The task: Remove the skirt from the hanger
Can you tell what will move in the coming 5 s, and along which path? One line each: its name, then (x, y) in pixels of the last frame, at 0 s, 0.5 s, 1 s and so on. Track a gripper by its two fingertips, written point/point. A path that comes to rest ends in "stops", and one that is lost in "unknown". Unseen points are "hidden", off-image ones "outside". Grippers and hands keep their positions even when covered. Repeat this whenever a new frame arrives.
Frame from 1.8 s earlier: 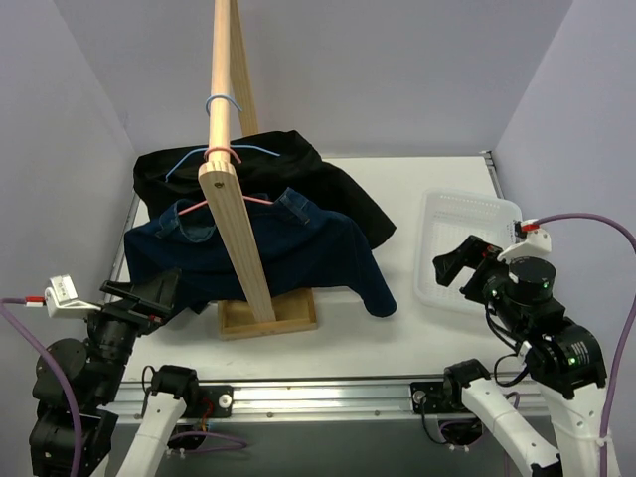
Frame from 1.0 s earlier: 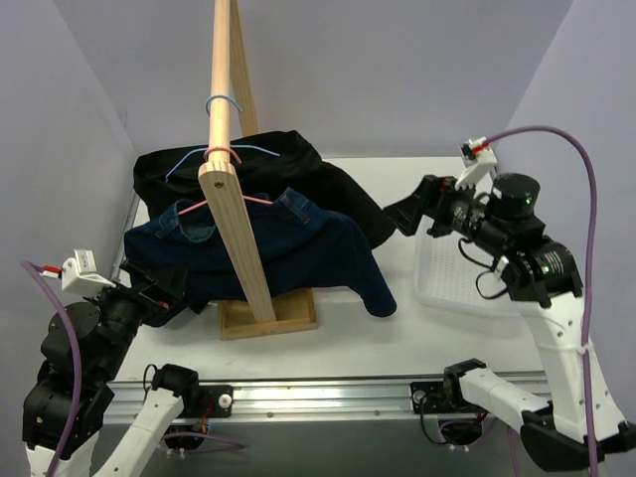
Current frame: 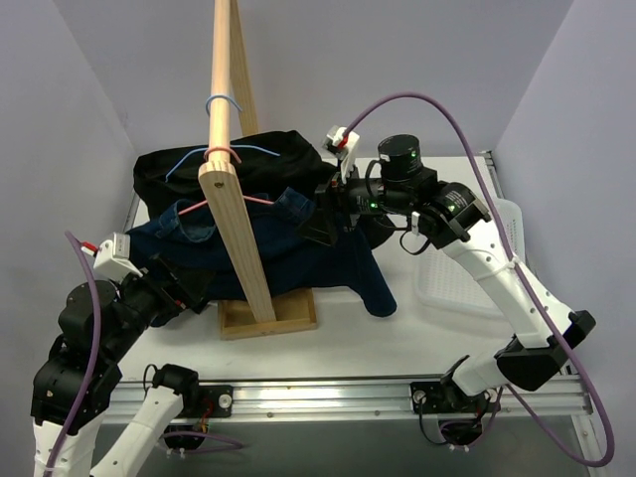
blue denim skirt: (256, 251) (255, 243) (254, 238) (240, 240) (238, 239) (237, 243) (241, 259) (243, 267) stops
black pleated skirt: (258, 209) (263, 209) (263, 206) (254, 209) (251, 211) (247, 213) stops
pink wire hanger: (227, 204) (227, 186) (222, 172) (205, 170) (199, 171) (197, 175) (194, 206) (199, 220) stops
blue wire hanger: (223, 155) (226, 148) (224, 146) (210, 151) (203, 153) (201, 155) stops
wooden clothes rack: (246, 189) (246, 189) (246, 189) (235, 190) (226, 191) stops
robot's left gripper: (184, 281)/(212, 270) (181, 282)/(209, 272) (177, 280)/(206, 271) (178, 278)/(206, 270) (179, 274)/(206, 268) (175, 275)/(202, 269) (166, 269)/(194, 261) (120, 255)/(151, 247) (137, 218)/(168, 208) (147, 206)/(169, 199) (172, 194)/(184, 190)
robot's right gripper: (297, 230)/(312, 206) (299, 222)/(299, 222) (290, 221)/(290, 221) (275, 218)/(275, 218) (269, 215)/(269, 214) (264, 222)/(265, 221) (264, 225)/(264, 225) (256, 227)/(256, 226) (254, 231)/(254, 231) (253, 236)/(253, 236) (257, 231)/(257, 231)

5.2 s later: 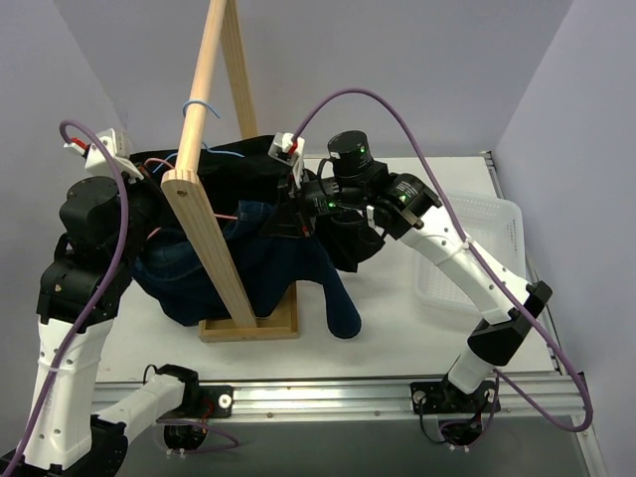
blue denim skirt: (240, 270) (237, 276) (237, 277) (239, 275) (237, 273) (237, 273) (241, 280) (246, 283) (241, 292) (247, 296) (273, 278)
black pleated skirt: (246, 213) (244, 212) (245, 211) (241, 211) (241, 210) (245, 211) (245, 213) (245, 216) (242, 218) (228, 211) (243, 204)
pink wire hanger: (199, 221) (197, 235) (199, 227) (199, 225) (199, 226) (201, 228) (212, 230) (220, 222) (220, 223) (226, 221) (227, 234)
blue wire hanger: (201, 157) (201, 157) (201, 157) (201, 157) (201, 157) (201, 157) (201, 157) (201, 157) (198, 156) (181, 152) (202, 152)
robot's left gripper: (182, 185)/(183, 184) (175, 200)/(176, 199) (186, 189)/(187, 189) (186, 188)/(187, 188) (187, 190)/(188, 190) (182, 190)/(183, 190) (184, 194)/(185, 193) (177, 185)/(179, 184) (177, 186)/(178, 185) (185, 176)/(186, 175) (184, 184)/(185, 183)
robot's right gripper: (259, 232)/(259, 232) (261, 235)/(272, 215) (249, 224)/(261, 202) (242, 226)/(251, 209) (242, 218)/(242, 218) (277, 224)/(277, 223) (309, 240)/(310, 240) (329, 256)/(330, 256) (287, 256)/(288, 256) (269, 248)/(269, 248) (311, 230)/(312, 230)

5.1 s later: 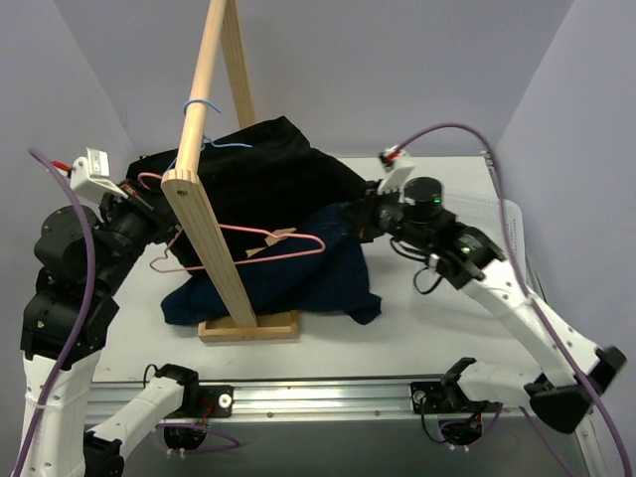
blue denim skirt: (281, 272) (368, 256) (451, 209) (466, 197) (467, 221) (472, 239) (473, 250) (470, 257) (471, 255) stops
pink wire hanger: (227, 238) (225, 246) (226, 252) (227, 254) (226, 256) (226, 257) (226, 258) (225, 259) (224, 259) (220, 259) (216, 259)
robot's left gripper: (190, 193)/(191, 193) (196, 202)/(197, 202) (201, 208)/(202, 208) (210, 212)/(211, 212) (208, 213)/(209, 213) (207, 213)/(208, 213) (207, 216)/(208, 215) (210, 216)/(211, 216) (208, 218)/(209, 218) (202, 222)/(203, 222) (195, 217)/(197, 216)
robot's right gripper: (340, 214)/(340, 214) (430, 163)/(431, 163) (521, 89)/(522, 89) (544, 62)/(545, 63) (543, 121)/(544, 122) (571, 139)/(572, 140) (499, 158)/(500, 158) (478, 217)/(479, 217) (459, 241)/(483, 260) (419, 197)/(454, 208) (331, 248)/(353, 234)

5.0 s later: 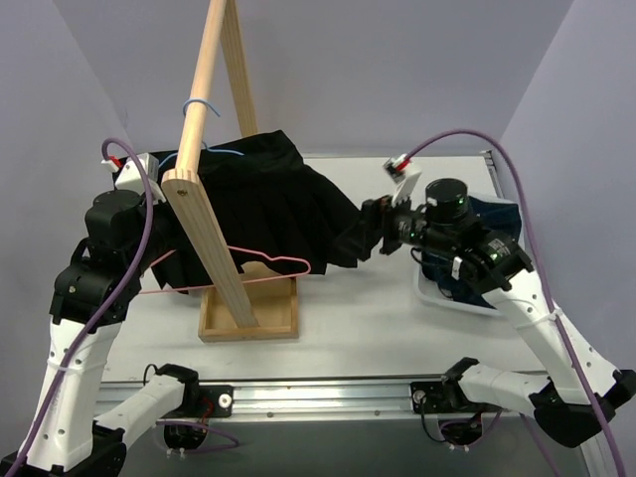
pink wire hanger: (217, 259) (214, 258) (214, 257) (214, 257) (215, 258) (223, 259) (233, 259) (230, 245) (216, 212) (214, 194) (234, 189)
robot's left gripper: (196, 217)/(197, 217) (195, 216)/(197, 216) (196, 215)/(197, 215) (198, 215)/(199, 215) (192, 215)/(200, 214) (176, 220)/(214, 212) (147, 234)/(185, 220) (116, 253)/(154, 233) (130, 268)/(166, 249) (137, 269)/(172, 251) (139, 269)/(175, 251)
robot's right gripper: (337, 240)/(360, 228) (300, 283)/(312, 264) (301, 279)/(314, 259) (296, 275)/(301, 263) (292, 270)/(292, 270) (290, 263)/(290, 263) (290, 248)/(290, 248) (287, 238)/(287, 238) (279, 192)/(279, 192) (281, 180)/(281, 180) (312, 176)/(312, 176)

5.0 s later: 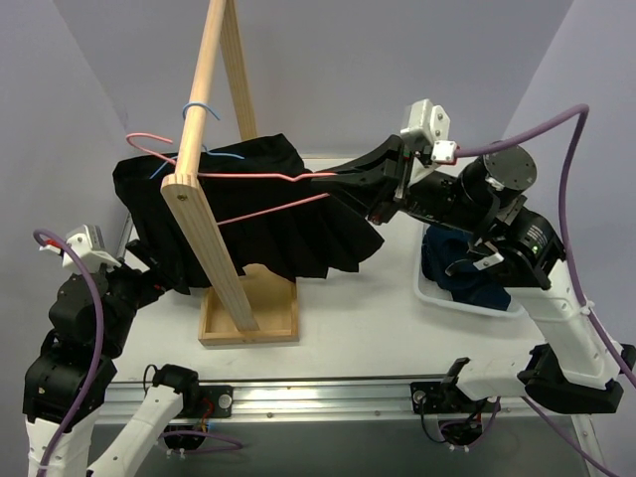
black pleated skirt: (244, 213) (244, 213) (248, 212) (246, 212) (244, 213) (244, 213) (243, 212) (242, 210) (245, 192) (226, 195) (217, 219)
pink wire hanger: (234, 189) (264, 207) (245, 220) (221, 220) stops
blue wire hanger: (200, 160) (200, 160) (203, 159) (202, 159) (200, 160) (200, 160) (199, 160) (200, 157) (197, 141) (168, 150) (160, 172)
robot's left gripper: (139, 269)/(175, 251) (141, 268)/(177, 251) (142, 268)/(178, 250) (142, 268)/(178, 251) (142, 268)/(179, 251) (140, 271)/(177, 257) (139, 272)/(176, 258) (140, 272)/(178, 258) (141, 272)/(178, 258) (141, 270)/(178, 256) (114, 254)/(153, 238)
robot's right gripper: (312, 176)/(312, 176) (341, 194)/(341, 194) (341, 225)/(341, 225) (323, 244)/(332, 234) (312, 215)/(339, 186) (318, 166)/(347, 136) (305, 184)/(323, 149) (291, 188)/(303, 157) (287, 178)/(287, 178) (266, 158)/(266, 158) (247, 184)/(247, 184)

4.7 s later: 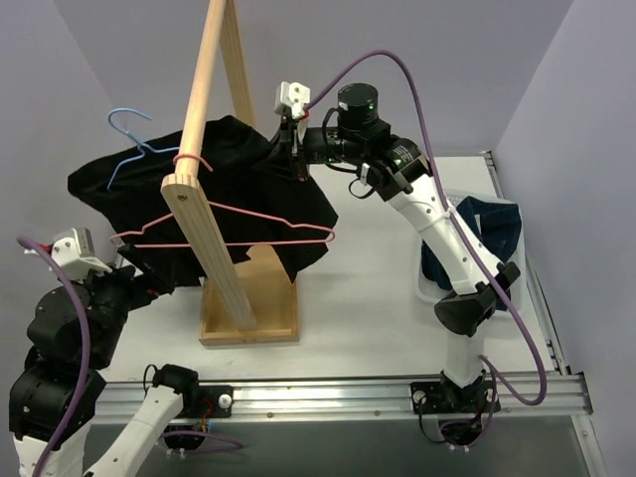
black pleated skirt: (213, 203) (221, 233) (221, 233) (222, 237) (224, 245) (226, 249) (227, 252) (227, 253) (227, 254) (229, 254) (239, 254)
blue wire hanger: (149, 161) (169, 182) (170, 181) (172, 188) (174, 201) (177, 209) (179, 211) (181, 211) (183, 211) (184, 213) (192, 216)
robot's left gripper: (133, 265)/(171, 250) (110, 225)/(152, 208) (116, 194)/(159, 178) (116, 193)/(150, 181) (136, 191)/(168, 180) (163, 180)/(165, 179) (165, 184)/(166, 184) (171, 183)/(173, 182) (173, 183)/(175, 182) (172, 184)/(173, 184) (181, 185)/(182, 185)
robot's right gripper: (252, 164)/(252, 164) (247, 192)/(247, 192) (252, 192)/(252, 192) (257, 202)/(257, 202) (258, 210)/(258, 210) (262, 216)/(262, 216) (263, 203)/(271, 189) (260, 188)/(271, 176) (252, 190)/(255, 186) (257, 190)/(257, 190) (292, 198)/(292, 198)

